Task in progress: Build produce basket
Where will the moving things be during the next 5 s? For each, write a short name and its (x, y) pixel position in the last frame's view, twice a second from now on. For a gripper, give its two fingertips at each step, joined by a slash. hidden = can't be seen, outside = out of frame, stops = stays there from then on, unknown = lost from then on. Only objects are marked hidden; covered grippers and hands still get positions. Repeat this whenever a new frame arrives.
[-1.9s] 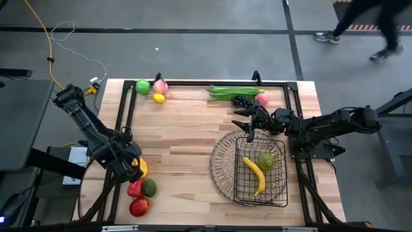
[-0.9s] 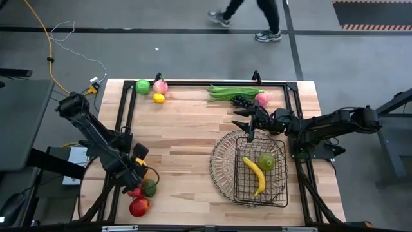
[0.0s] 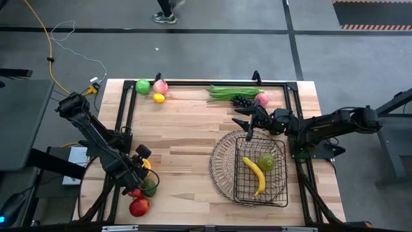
yellow star fruit: (143, 168) (171, 148) (190, 127) (195, 113) (197, 114) (197, 114) (199, 115) (200, 115) (201, 116) (209, 113) (220, 111)
robot's left gripper: (140, 165)/(140, 165) (167, 149)/(167, 149) (189, 126)/(189, 127) (191, 116)/(191, 116) (193, 118)/(193, 118) (192, 116)/(192, 116) (193, 116)/(193, 116) (197, 119)/(197, 119) (195, 120)/(196, 125) (180, 117)/(182, 125) (171, 115)/(172, 124)
robot's right gripper: (232, 118)/(234, 111) (232, 118)/(234, 111) (231, 120)/(233, 112) (229, 121)/(231, 113) (212, 119)/(213, 111) (205, 122)/(206, 114) (204, 122)/(205, 114) (204, 120)/(205, 116) (205, 118)/(205, 118) (209, 117)/(209, 117) (231, 111)/(231, 111)

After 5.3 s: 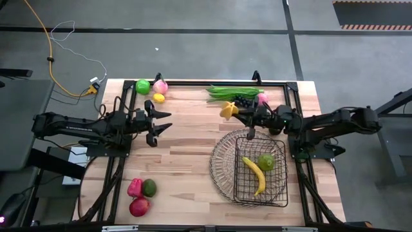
yellow star fruit: (229, 110) (229, 111) (229, 129) (253, 160) (252, 171) (251, 174) (250, 177) stops
robot's right gripper: (232, 114)/(232, 114) (232, 114)/(232, 114) (230, 138)/(229, 138) (258, 161)/(258, 161) (257, 175)/(257, 174) (253, 178)/(255, 176) (256, 168)/(260, 161) (246, 128)/(251, 121) (229, 118)/(230, 110) stops

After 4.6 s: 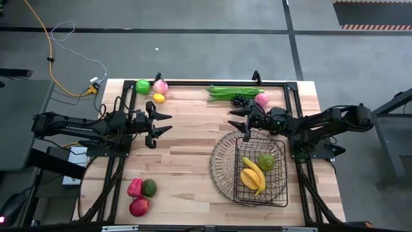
robot's right gripper: (228, 121)/(229, 113) (228, 121)/(229, 113) (228, 120)/(229, 112) (228, 116)/(231, 107) (228, 114)/(234, 103) (236, 109)/(248, 102) (266, 121)/(281, 119) (267, 129)/(281, 129) (268, 128)/(281, 128) (264, 119)/(272, 118) (227, 122)/(230, 115)

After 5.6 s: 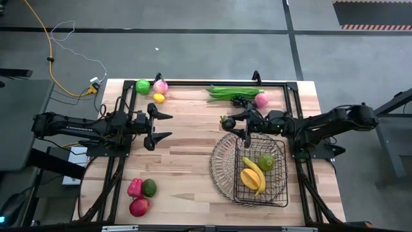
dark purple mangosteen: (228, 123) (228, 123) (228, 128) (233, 139) (242, 148) (250, 158) (248, 160) (245, 162) stops
robot's left gripper: (173, 118)/(172, 133) (172, 110)/(175, 124) (174, 113)/(177, 128) stops
robot's right gripper: (226, 128)/(227, 119) (226, 128)/(227, 119) (226, 130)/(227, 120) (242, 150)/(244, 140) (253, 159)/(257, 151) (248, 160)/(253, 152) (248, 163)/(253, 155) (248, 167)/(254, 155) (239, 139)/(248, 125) (228, 121)/(230, 106) (229, 121)/(231, 106)

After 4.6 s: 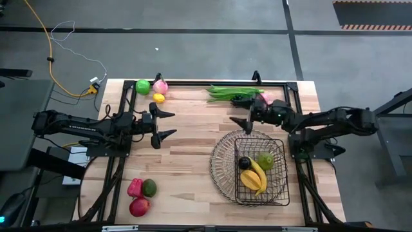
robot's left gripper: (175, 115)/(177, 130) (175, 116)/(176, 131) (175, 116)/(176, 131) (163, 100)/(173, 108) (154, 94)/(166, 100) (153, 94)/(164, 98) (149, 96)/(161, 100) (148, 98)/(159, 103) (149, 98)/(160, 101) (150, 98)/(160, 98) (153, 99)/(161, 100)

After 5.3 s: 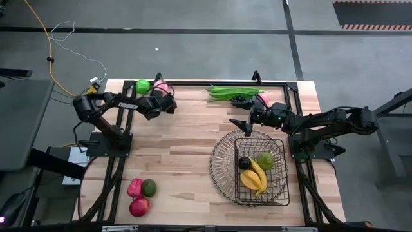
yellow lemon: hidden (185, 122) (194, 135) (183, 125) (179, 123) (183, 126) (189, 128) (193, 130) stops
robot's left gripper: (155, 103)/(161, 104) (175, 109)/(179, 114) (196, 136)/(195, 145) (184, 122)/(184, 131) (180, 121)/(180, 129) (183, 120)/(184, 128) (191, 124)/(192, 132) (194, 127)/(194, 135) stops
robot's right gripper: (229, 119)/(232, 105) (229, 120)/(232, 105) (229, 125)/(230, 110) (229, 125)/(230, 110) (229, 126)/(230, 110) (222, 133)/(221, 116) (201, 136)/(200, 119) (198, 139)/(197, 123) (198, 137)/(197, 125) (197, 135)/(197, 127) (198, 137)/(197, 129)

